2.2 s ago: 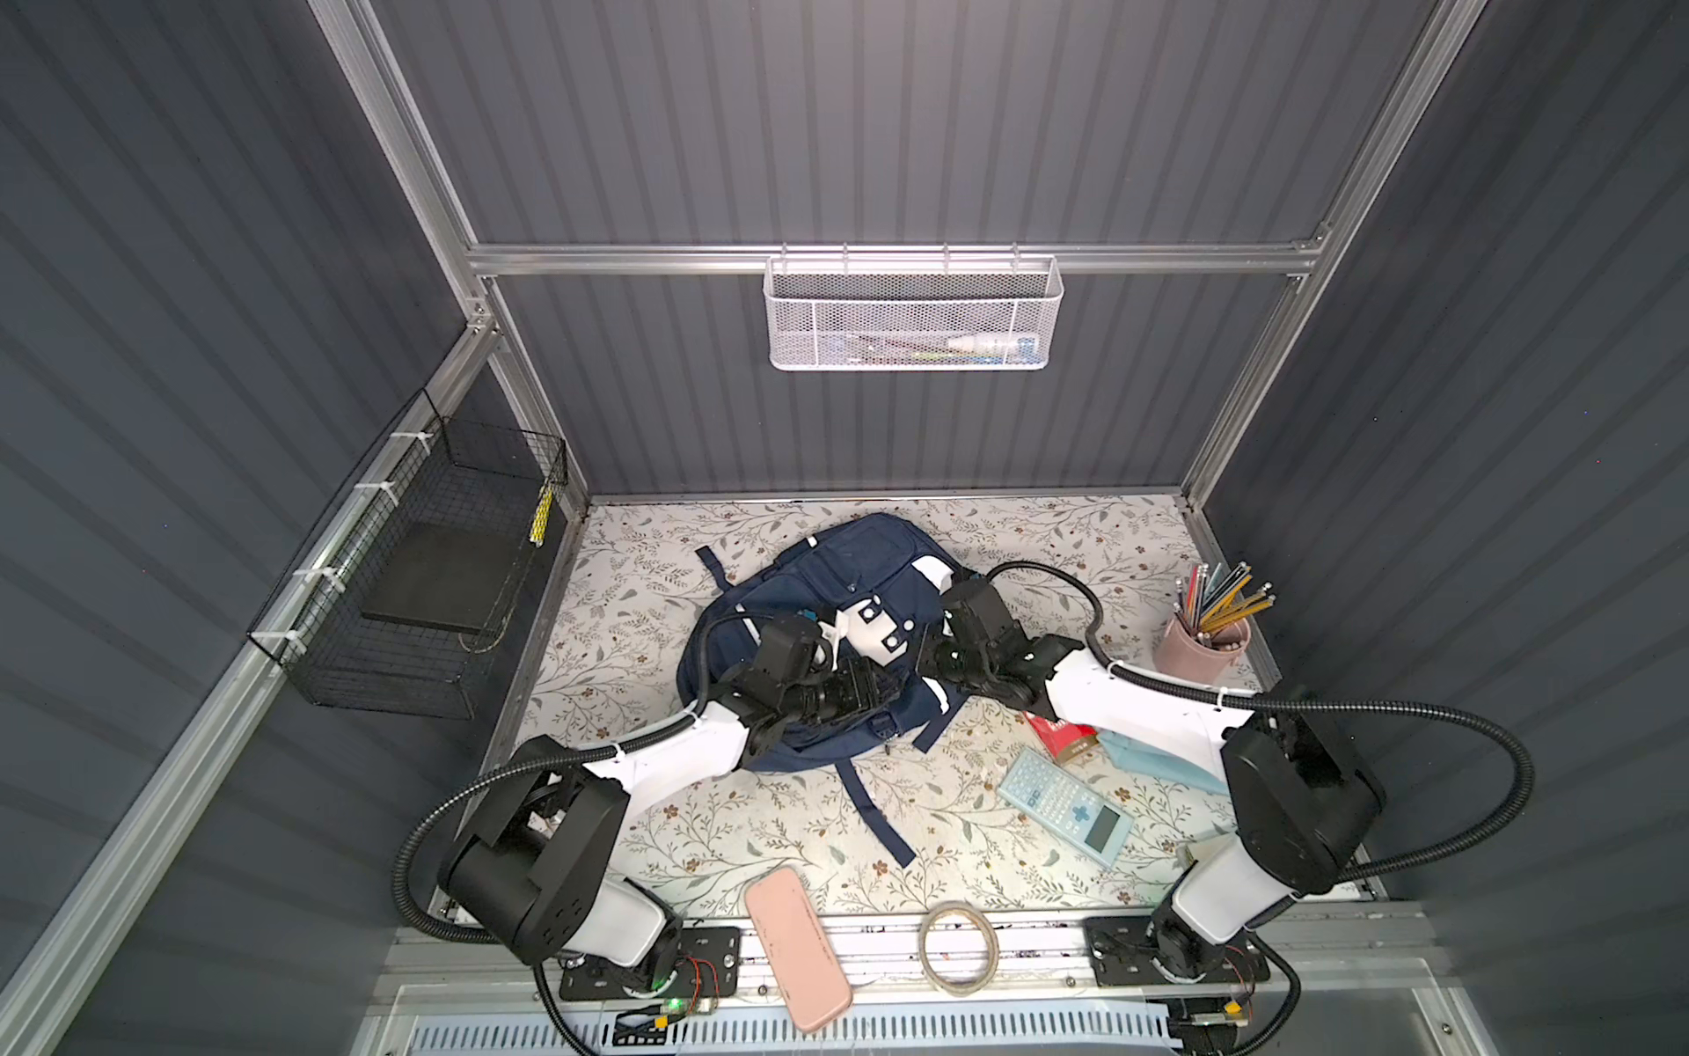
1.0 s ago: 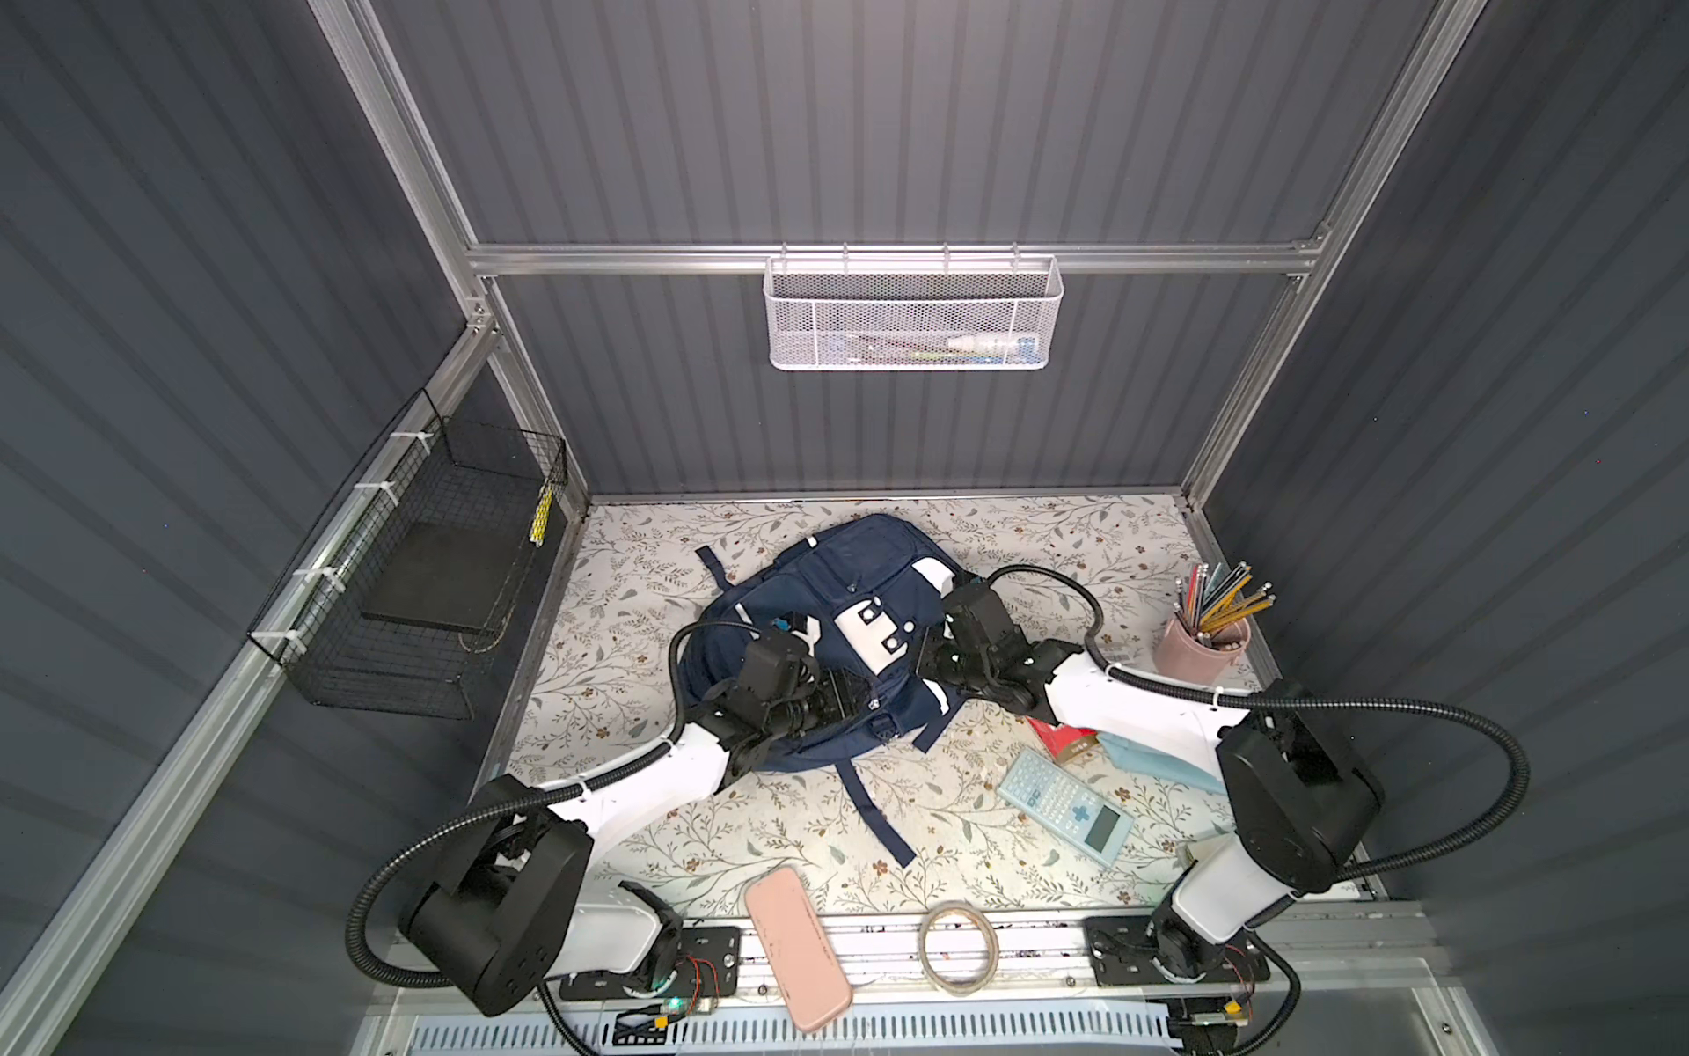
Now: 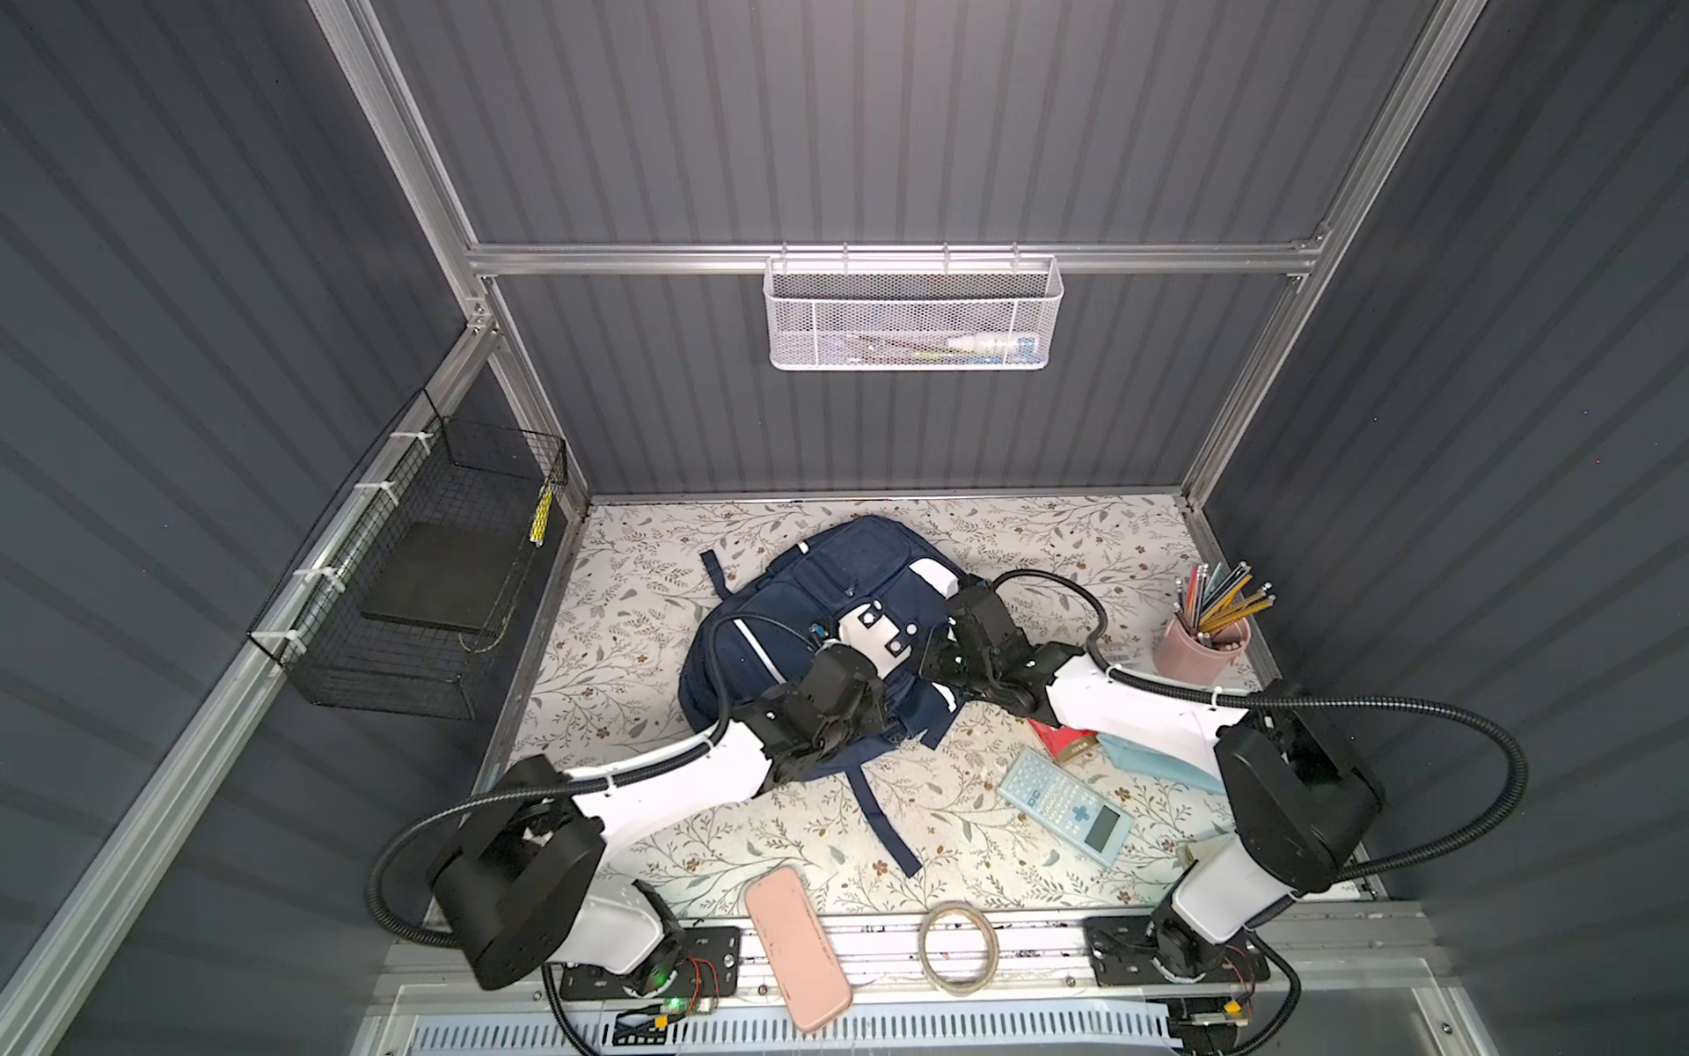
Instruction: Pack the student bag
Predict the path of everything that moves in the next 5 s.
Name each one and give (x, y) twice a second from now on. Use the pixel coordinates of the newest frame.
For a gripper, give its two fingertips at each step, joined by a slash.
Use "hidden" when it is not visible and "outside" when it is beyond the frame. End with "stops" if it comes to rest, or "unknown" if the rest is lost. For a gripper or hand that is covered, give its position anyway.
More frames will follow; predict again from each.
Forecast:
robot's left gripper: (861, 697)/(884, 693) (865, 711)/(888, 706) (878, 695)/(897, 692) (869, 697)/(882, 695) (873, 697)/(879, 697) (855, 718)/(858, 717) (862, 706)/(889, 703) (867, 735)/(897, 720) (866, 729)/(885, 718) (867, 722)/(873, 719) (857, 730)/(863, 727)

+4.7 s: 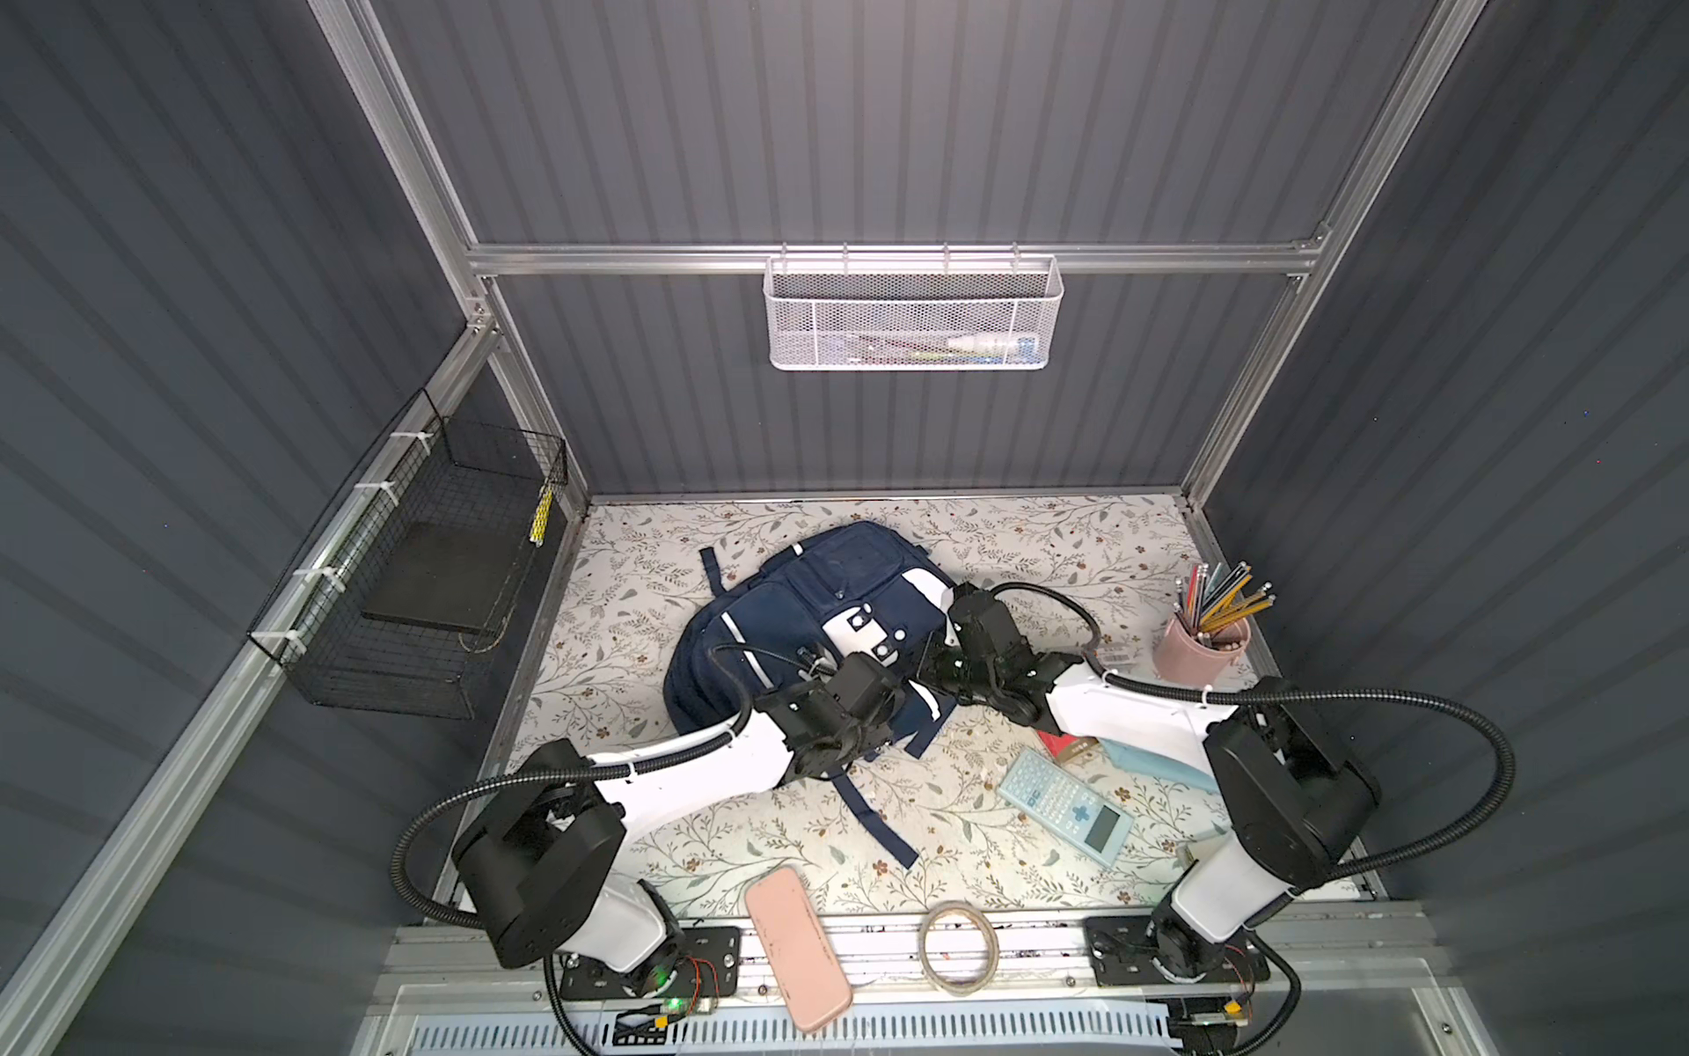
navy blue backpack: (818, 649) (829, 647) (834, 647) (852, 642) stops
robot's left gripper: (861, 723)/(866, 721) (849, 744)/(855, 741) (825, 737)/(828, 735) (848, 731)/(858, 726) (899, 731)/(917, 731) (877, 753)/(903, 754) (866, 743)/(889, 745) (865, 747)/(889, 748) (860, 750)/(884, 751) (848, 729)/(883, 731) (872, 736)/(889, 736)
robot's right gripper: (901, 659)/(904, 661) (919, 653)/(922, 655) (923, 646)/(926, 647) (940, 623)/(944, 624) (940, 624)/(944, 625) (940, 626)/(943, 627) (925, 637)/(956, 645) (878, 718)/(911, 726) (895, 715)/(898, 716) (895, 695)/(896, 696) (888, 693)/(889, 693)

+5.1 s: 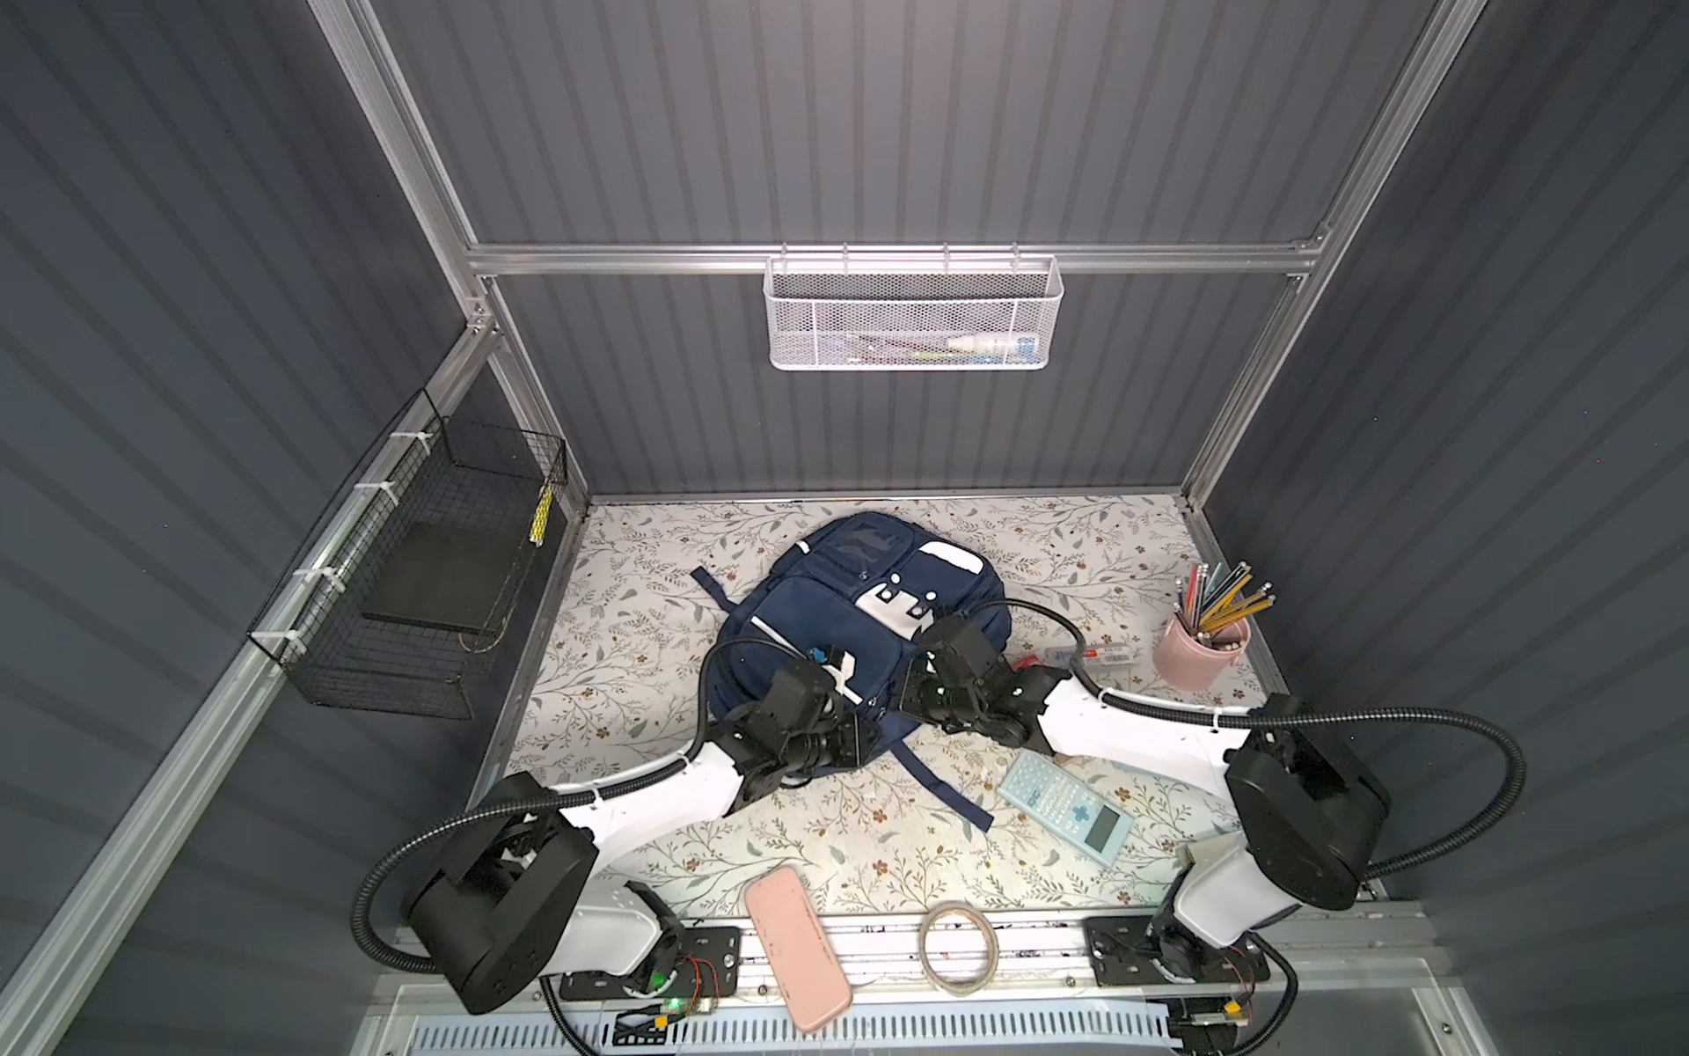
robot's left gripper: (871, 734)/(883, 734) (851, 731)/(863, 729) (855, 740)/(874, 739) (865, 736)/(865, 736) (856, 738)/(874, 738) (856, 735)/(857, 735) (843, 742)/(847, 742) (846, 744)/(853, 743) (845, 736)/(863, 736) stops
robot's right gripper: (887, 692)/(889, 692) (881, 691)/(883, 691) (879, 691)/(881, 692) (877, 691)/(879, 691) (854, 701)/(880, 709) (870, 704)/(876, 707) (868, 683)/(899, 693) (851, 692)/(877, 700) (865, 676)/(867, 677) stops

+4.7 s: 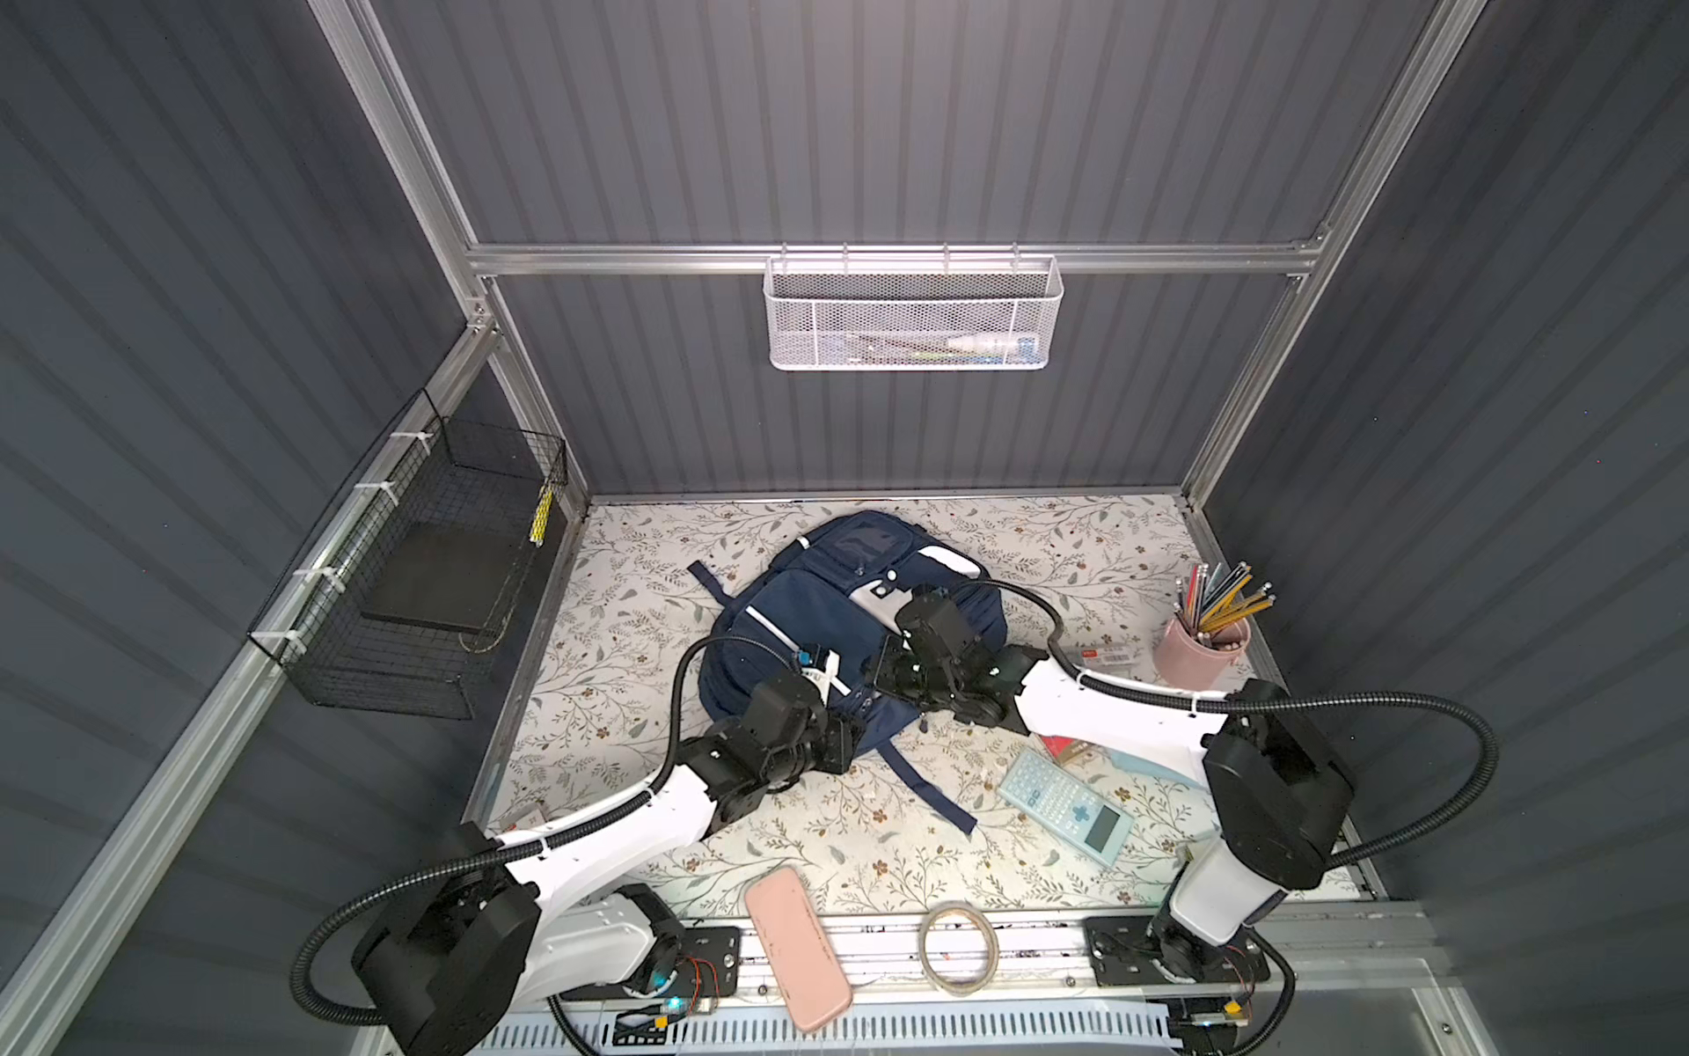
robot's left gripper: (845, 723)/(864, 726) (841, 729)/(866, 732) (865, 722)/(884, 724) (863, 711)/(873, 712) (861, 711)/(861, 711) (829, 726)/(848, 725) (840, 722)/(862, 722) (855, 714)/(865, 714) (849, 710)/(855, 710) (831, 701)/(852, 705) (822, 693)/(845, 700)

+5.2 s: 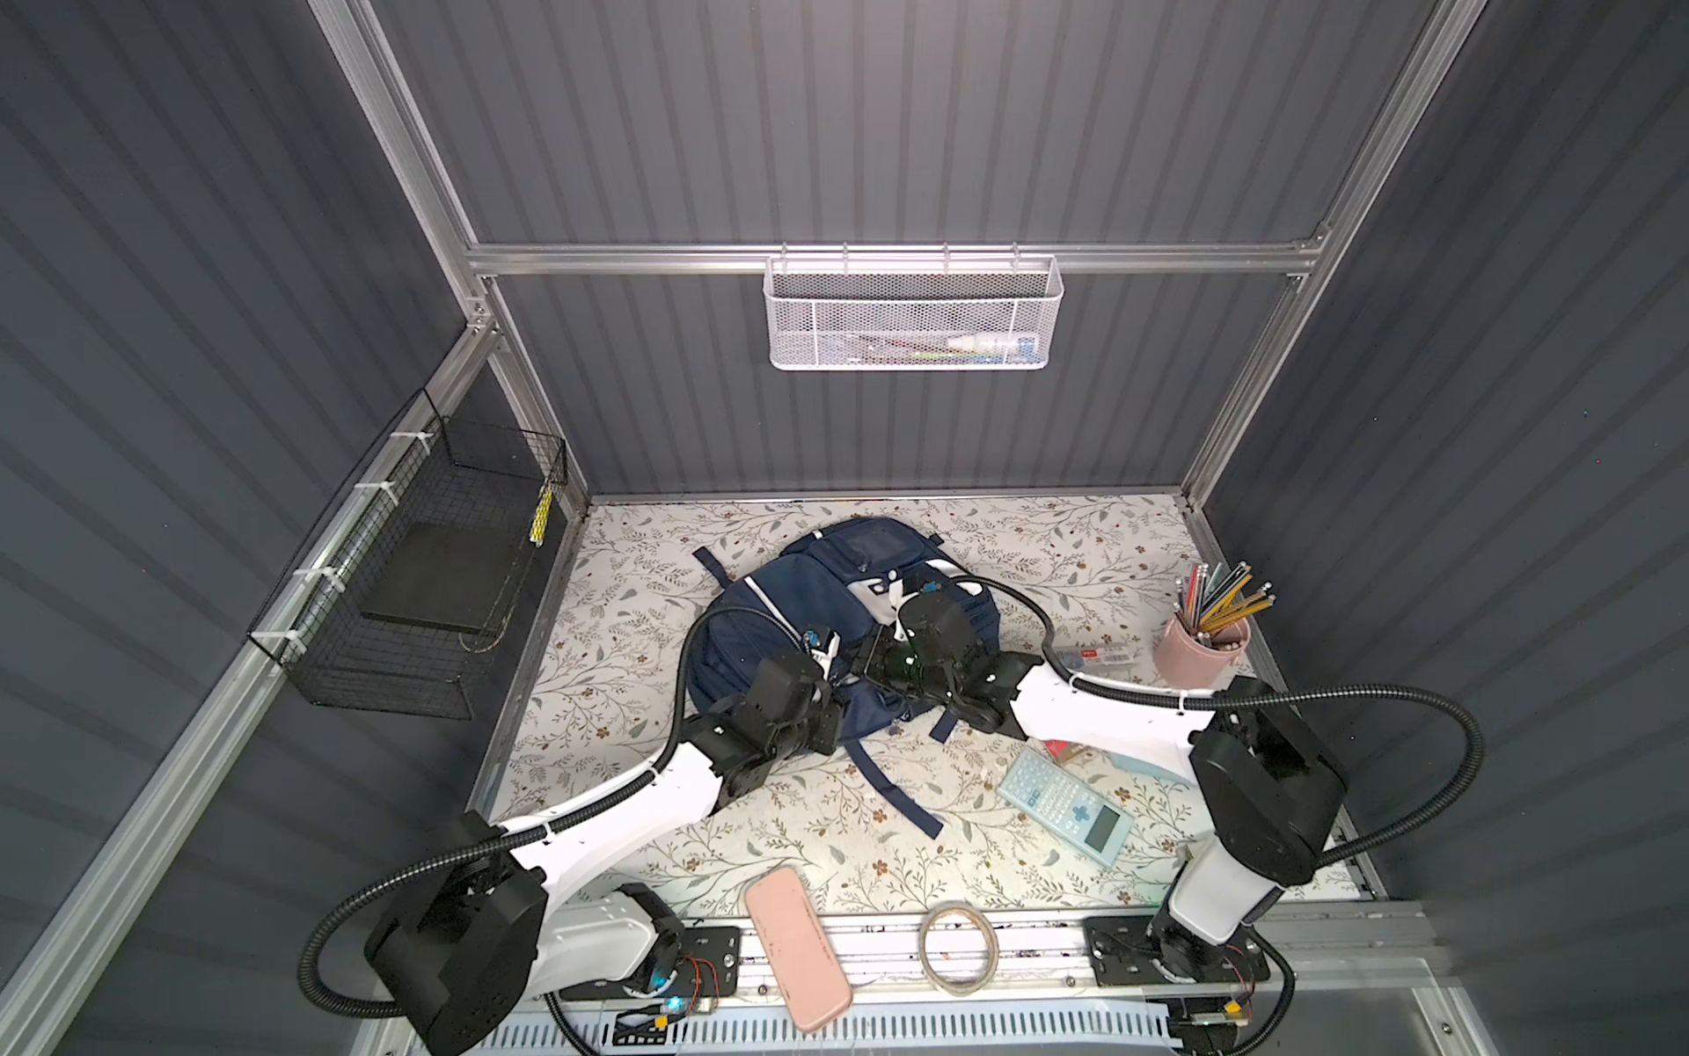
robot's right gripper: (839, 655)/(840, 656) (840, 655)/(842, 655) (842, 655)/(843, 656) (864, 645)/(865, 646) (889, 632)/(900, 637) (836, 691)/(872, 673) (830, 703)/(853, 680) (842, 692)/(843, 691) stops

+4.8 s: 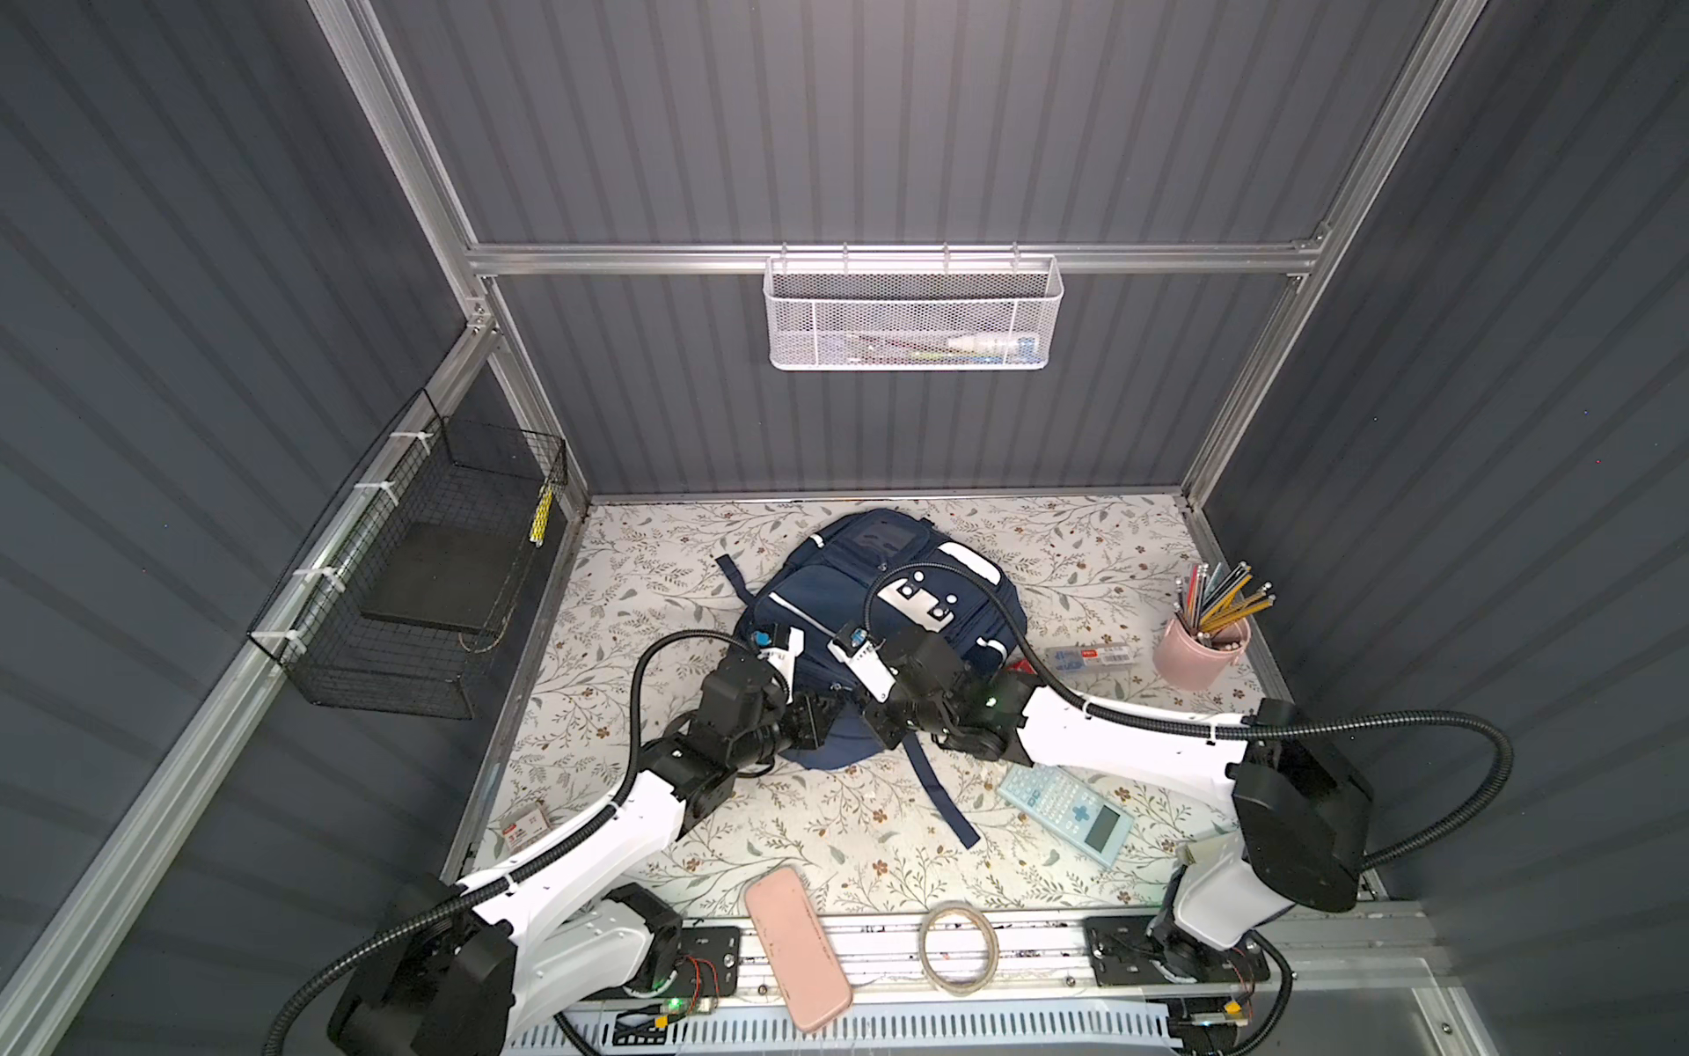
navy blue backpack: (874, 634) (875, 638) (872, 643) (853, 648) (847, 644) (847, 644) (850, 650) (852, 656) (855, 663) stops
robot's left gripper: (834, 699)/(842, 698) (832, 704)/(833, 704) (769, 677)/(770, 676) (779, 702)/(780, 702) (841, 725)/(842, 725) (839, 715)/(841, 715) (824, 715)/(825, 715) (764, 690)/(765, 689) (751, 665)/(752, 665) (745, 657)/(753, 653) (742, 649)/(797, 639)
robot's right gripper: (853, 696)/(854, 695) (847, 702)/(849, 701) (843, 702)/(844, 700) (864, 688)/(865, 686) (901, 698)/(932, 671) (846, 752)/(866, 713) (868, 724)/(870, 722) (902, 729)/(903, 727) (919, 743)/(920, 741) (924, 750)/(928, 738) (921, 740)/(953, 695)

